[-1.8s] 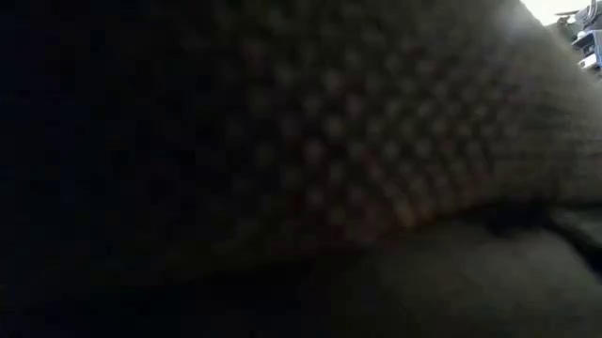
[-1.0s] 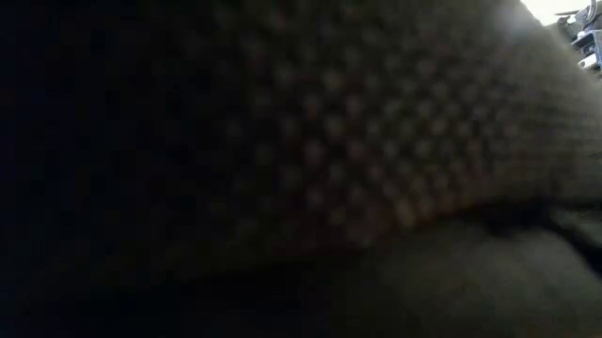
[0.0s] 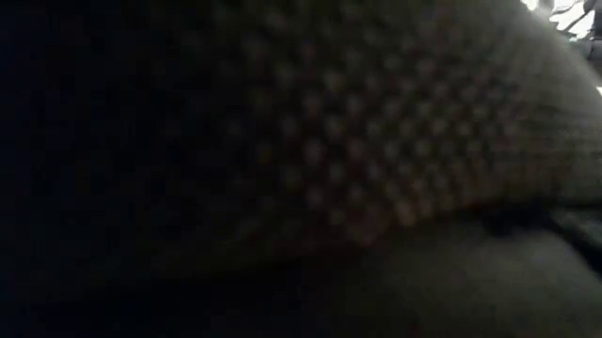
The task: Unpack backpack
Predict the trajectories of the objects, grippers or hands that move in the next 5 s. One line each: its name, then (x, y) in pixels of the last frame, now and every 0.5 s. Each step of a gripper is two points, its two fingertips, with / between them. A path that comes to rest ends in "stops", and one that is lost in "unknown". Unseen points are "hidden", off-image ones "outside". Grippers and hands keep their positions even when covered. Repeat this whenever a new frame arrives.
black backpack: (296, 171) (296, 171) (296, 171) (296, 171) (296, 171) (296, 171) (296, 171) (296, 171) (299, 170) (301, 169) (173, 184)
robot's left gripper: (151, 80)/(151, 80) (152, 77)/(152, 77) (152, 77)/(152, 77) (152, 77)/(152, 77) (152, 77)/(152, 77) (152, 77)/(152, 77) (153, 55)/(153, 55) (153, 71)/(153, 71) stops
robot's right gripper: (447, 46)/(445, 54) (423, 30)/(421, 38) outside outside outside outside outside/(339, 12) (357, 15)/(327, 34) (474, 36)/(361, 65) (570, 230)/(401, 185) (293, 232)/(276, 218)

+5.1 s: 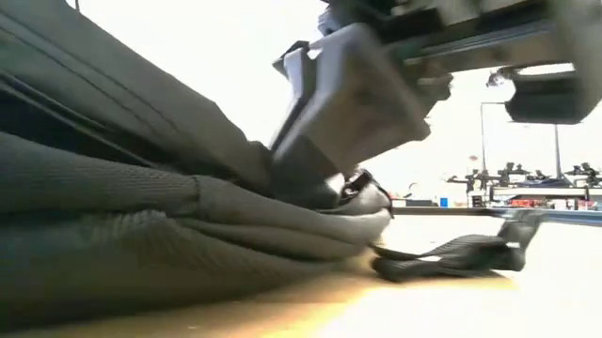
black backpack: (141, 188) (185, 154) (228, 121) (266, 98) (279, 116) (296, 131) (315, 143) (280, 174) stops
robot's left gripper: (153, 71)/(153, 71) (142, 41)/(142, 41) outside outside outside (278, 46)/(271, 41) (255, 90)/(255, 90) (224, 129)/(224, 129) (224, 124)/(224, 124) stops
robot's right gripper: (265, 204)/(263, 201) outside outside outside (323, 16)/(323, 16) (331, 23)/(331, 23) (335, 29)/(334, 30) outside (461, 125)/(455, 116) (410, 149)/(413, 151) (403, 175)/(406, 177)

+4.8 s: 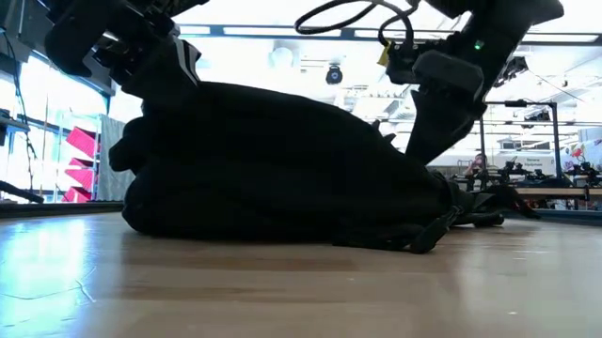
black backpack: (278, 171) (283, 172) (289, 174) (293, 175) (281, 166) (254, 152) (249, 152) (246, 151) (261, 155) (271, 159) (244, 155)
robot's left gripper: (225, 123)/(225, 123) (228, 121)/(228, 121) (234, 134)/(234, 134) (279, 154)/(279, 154) (346, 94)/(347, 93) (280, 54)/(263, 42) (337, 49)/(329, 52) (404, 101)/(385, 110) (437, 181)/(412, 201) (386, 190)/(385, 190) (376, 192)/(376, 192)
robot's right gripper: (405, 168)/(410, 171) (386, 160)/(387, 160) (348, 69)/(348, 69) (360, 105)/(360, 105) (346, 98)/(346, 98) (422, 80)/(422, 80) (432, 72)/(432, 72) (471, 60)/(471, 60) (476, 64)/(476, 64) (481, 67)/(481, 67) (454, 157)/(453, 155)

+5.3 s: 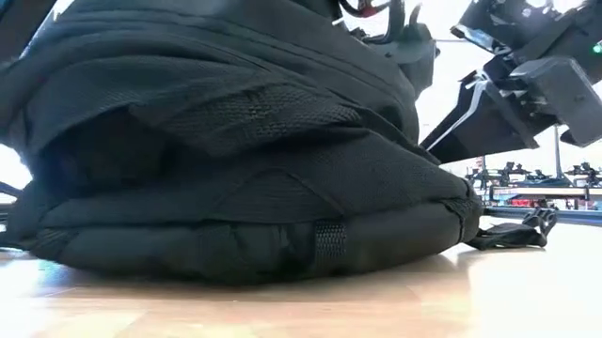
black backpack: (218, 150) (213, 150) (207, 150) (198, 152) (209, 150) (229, 147) (236, 151) (234, 160) (231, 169) stops
robot's left gripper: (379, 184)/(379, 184) (380, 180)/(380, 180) (375, 181)/(375, 181) (373, 185)/(373, 185) (371, 178)/(371, 178) (356, 184)/(356, 184) (323, 178)/(323, 178) (285, 179)/(285, 179) (269, 130)/(270, 142) (325, 71)/(331, 73) (345, 139)/(353, 135)
robot's right gripper: (420, 162)/(416, 154) (409, 140)/(407, 135) (394, 162)/(392, 159) (386, 187)/(382, 182) (393, 190)/(393, 190) (437, 159)/(437, 159) (449, 56)/(449, 56) (404, 37)/(404, 37) (404, 91)/(404, 91) (406, 93)/(406, 93) (407, 96)/(407, 96)

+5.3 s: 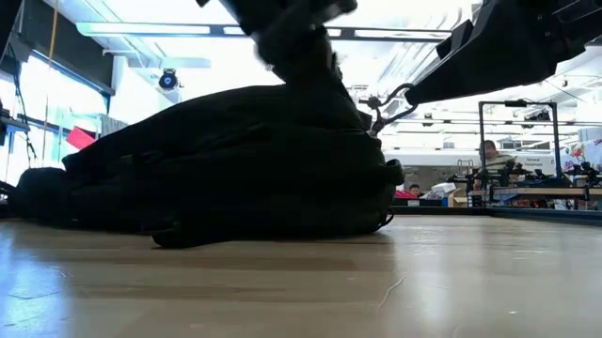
black backpack: (230, 173) (230, 174) (230, 177) (240, 175) (249, 173) (254, 170) (254, 171) (255, 172) (256, 171) (272, 170) (285, 164)
robot's left gripper: (356, 115)/(353, 118) (362, 98)/(337, 120) (374, 121)/(357, 136) (382, 148)/(382, 148) (375, 133)/(375, 133) (338, 76)/(338, 76) (343, 94)/(338, 84) (340, 110)/(338, 89) (351, 120)/(351, 119) (409, 79)/(409, 79) (411, 54)/(411, 54)
robot's right gripper: (409, 98)/(409, 98) (404, 101)/(404, 101) (405, 102)/(405, 102) (406, 102)/(406, 102) (366, 60)/(366, 60) (382, 89)/(382, 89) (378, 81)/(378, 81) (387, 103)/(387, 103) (387, 104)/(387, 104) (356, 64)/(356, 64) (283, 65)/(283, 65)

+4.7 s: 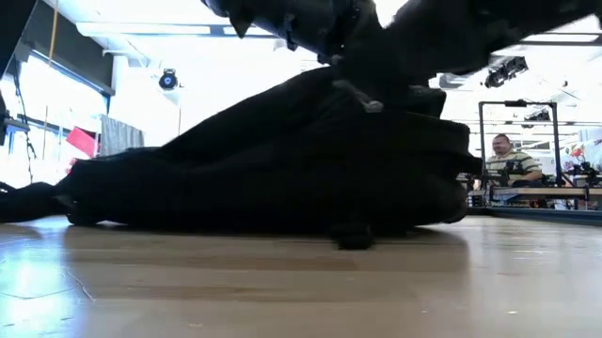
black backpack: (282, 169) (286, 160) (291, 152) (273, 147) (249, 143) (234, 145) (218, 147) (200, 149) (200, 151) (212, 153) (209, 165)
robot's left gripper: (415, 69)/(415, 69) (405, 32)/(405, 32) (367, 10)/(367, 10) outside outside outside outside outside outside (258, 28)/(256, 26) (261, 99)/(262, 104)
robot's right gripper: (337, 67)/(337, 67) (254, 55)/(254, 55) outside (416, 101)/(409, 86) (374, 148)/(354, 134) (333, 149)/(310, 148) (321, 213)/(288, 197) (301, 220)/(273, 182) (298, 233)/(281, 206) (295, 164)/(289, 150) (304, 167)/(297, 152)

